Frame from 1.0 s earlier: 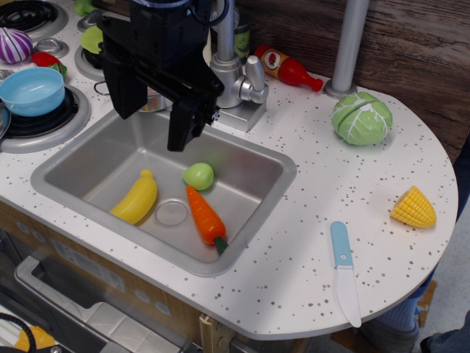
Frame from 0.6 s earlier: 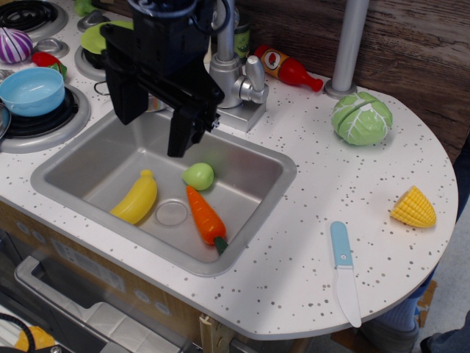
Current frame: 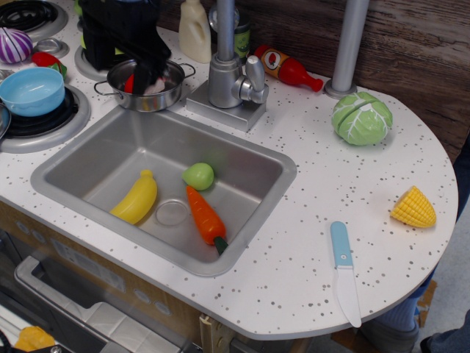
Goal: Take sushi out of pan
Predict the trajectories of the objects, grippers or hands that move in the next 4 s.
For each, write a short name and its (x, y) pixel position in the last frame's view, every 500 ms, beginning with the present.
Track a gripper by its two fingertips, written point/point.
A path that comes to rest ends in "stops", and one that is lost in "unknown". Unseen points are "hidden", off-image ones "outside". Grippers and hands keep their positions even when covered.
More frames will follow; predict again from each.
red and white sushi: (145, 83) (145, 83) (145, 83) (142, 81) (129, 69) (115, 57) (81, 53) (44, 107) (24, 141)
black robot gripper: (100, 69)/(139, 93) (100, 52)/(130, 77) (117, 57)/(142, 77) (125, 78)/(149, 94) (112, 69)/(136, 85) (99, 59)/(122, 76) (64, 56)/(87, 73) (27, 107)/(49, 125) (7, 141)/(27, 160)

